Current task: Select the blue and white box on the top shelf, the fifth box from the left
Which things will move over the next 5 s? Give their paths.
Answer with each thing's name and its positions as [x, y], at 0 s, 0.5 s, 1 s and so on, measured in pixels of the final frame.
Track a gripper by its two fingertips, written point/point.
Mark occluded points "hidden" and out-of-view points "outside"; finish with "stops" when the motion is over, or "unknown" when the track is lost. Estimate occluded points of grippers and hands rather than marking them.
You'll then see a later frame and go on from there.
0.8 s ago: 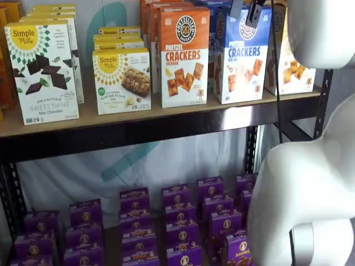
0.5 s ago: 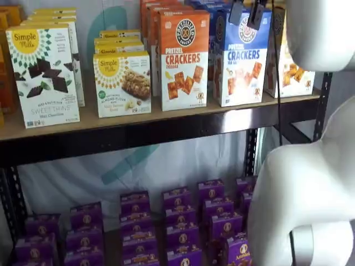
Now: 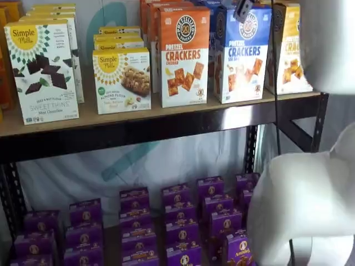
robot gripper: [236, 17]/[240, 21] [229, 13]/[232, 17] [235, 14]/[239, 17] [241, 15]/[244, 18] [242, 18]/[246, 23] [243, 19]/[247, 26] [243, 22]/[247, 30] stops

